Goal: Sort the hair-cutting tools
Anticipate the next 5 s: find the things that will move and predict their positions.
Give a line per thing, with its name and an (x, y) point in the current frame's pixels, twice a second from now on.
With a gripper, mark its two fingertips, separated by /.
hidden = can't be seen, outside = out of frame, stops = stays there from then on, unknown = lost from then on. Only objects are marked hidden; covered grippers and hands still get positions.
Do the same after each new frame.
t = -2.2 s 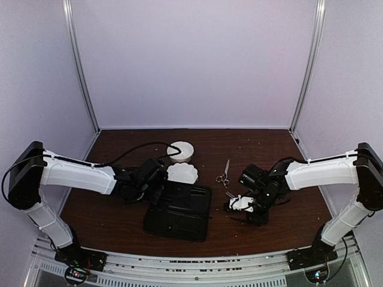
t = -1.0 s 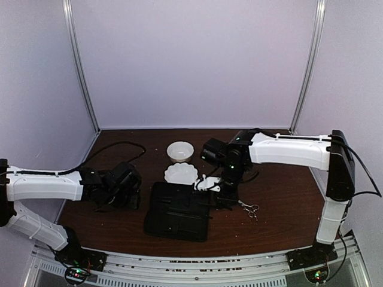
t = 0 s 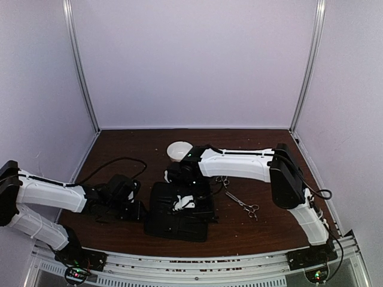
thin black hair clip: (200, 219) (197, 218) (193, 218) (191, 218) (190, 218) (190, 218) (190, 218) (190, 218) (190, 218) (187, 218) (185, 217)
right gripper: (206, 222)/(208, 218) (203, 221)/(204, 217) (198, 221)/(199, 216) (192, 222)/(193, 215) (189, 220)/(190, 213) (188, 221)/(189, 215) (188, 223)/(189, 217) (191, 222)/(192, 218) (190, 221)/(191, 217) (184, 221)/(186, 217) (181, 220)/(183, 216)

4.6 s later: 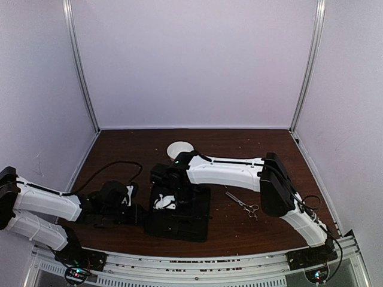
black zip tool case: (178, 211) (178, 211) (178, 211) (178, 211) (178, 211) (179, 213) (181, 216) (189, 222) (192, 224) stops
silver thinning shears: (244, 205) (244, 205) (244, 205) (244, 205) (244, 205) (244, 205) (244, 205) (244, 205) (245, 204) (244, 201) (238, 198)
thin black hair clip: (187, 218) (184, 217) (184, 217) (184, 217) (184, 217) (185, 218) (187, 220) (195, 225) (198, 227) stops
left gripper: (150, 221)/(150, 216) (149, 221)/(150, 216) (145, 209)/(145, 204) (148, 193)/(149, 188) (149, 192)/(150, 186) (148, 197)/(150, 192) (148, 205)/(150, 200) (158, 210)/(160, 205) (159, 213)/(161, 208) (158, 215)/(160, 210) (155, 218)/(157, 213)
right gripper: (183, 221)/(184, 216) (181, 220)/(182, 216) (198, 202)/(200, 198) (220, 194)/(222, 190) (225, 192)/(227, 189) (231, 197)/(234, 193) (242, 207)/(247, 202) (243, 207)/(248, 203) (243, 206)/(246, 201) (242, 203)/(244, 199) (238, 201)/(239, 197)

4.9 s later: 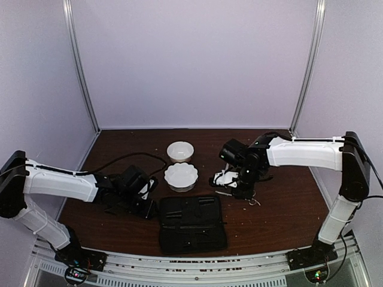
silver thinning shears: (239, 197) (230, 207) (222, 208) (215, 209) (204, 214) stops
right gripper: (239, 199)/(241, 196) (230, 211)/(232, 207) (219, 213)/(220, 209) (213, 213)/(214, 209) (204, 217)/(205, 213) (202, 218)/(204, 213) (213, 214)/(214, 209) (221, 212)/(222, 207) stops

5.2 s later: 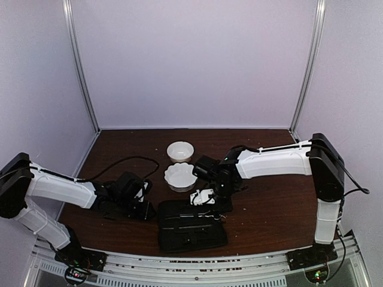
silver thinning shears: (203, 215) (203, 215) (200, 214) (197, 214) (195, 214) (194, 214) stops
right gripper: (222, 213)/(223, 208) (220, 214)/(222, 210) (215, 214)/(217, 210) (213, 212)/(215, 208) (213, 210)/(215, 206) (214, 208)/(216, 204) (216, 210)/(218, 206) (212, 213)/(214, 209) (214, 202)/(218, 199) (219, 182)/(227, 182) (220, 182)/(227, 183)

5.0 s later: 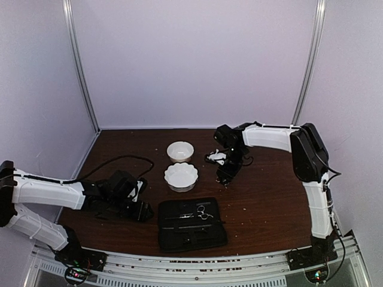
silver pointed scissors: (224, 175) (227, 179) (235, 192) (234, 191) (234, 191) (231, 190) (229, 190) (230, 190) (233, 190) (234, 189) (223, 186)
right gripper: (220, 182)/(227, 183) (225, 186)/(229, 187) (234, 198)/(237, 198) (237, 192)/(243, 191) (239, 204)/(243, 202) (225, 200)/(229, 196) (230, 195)/(233, 191) (233, 194)/(234, 190) (236, 194)/(238, 190) (239, 193)/(241, 189) (232, 190)/(234, 187)

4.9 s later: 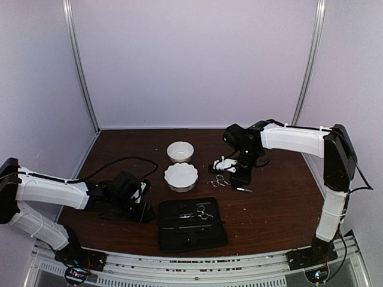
black zip tool case: (191, 225) (191, 225) (191, 225) (191, 225) (191, 225) (191, 225) (191, 227) (192, 235) (192, 238) stops
silver thinning shears: (192, 214) (192, 214) (192, 214) (192, 214) (193, 214) (193, 215) (195, 217) (198, 225) (199, 229) stops
silver pointed scissors: (229, 184) (189, 198) (168, 203) (156, 207) (159, 208) (164, 207) (167, 207) (172, 214) (177, 215) stops
thin black hair clip: (197, 228) (197, 228) (197, 228) (197, 228) (197, 228) (197, 228) (197, 231) (197, 240) (197, 244) stops
left gripper: (153, 219)/(155, 214) (147, 210)/(148, 204) (138, 207)/(139, 201) (133, 211)/(134, 206) (133, 210)/(133, 205) (134, 210)/(135, 205) (136, 210)/(137, 205) (136, 209)/(137, 205) (136, 210)/(136, 205) (140, 209)/(141, 205) (151, 206)/(154, 201)
right gripper: (236, 189)/(238, 185) (202, 200)/(203, 197) (180, 206)/(181, 202) (167, 209)/(168, 206) (169, 210)/(170, 206) (173, 209)/(174, 205) (175, 209)/(176, 206) (178, 216)/(180, 212) (183, 219)/(184, 215) (194, 217)/(196, 211) (217, 218)/(219, 213)

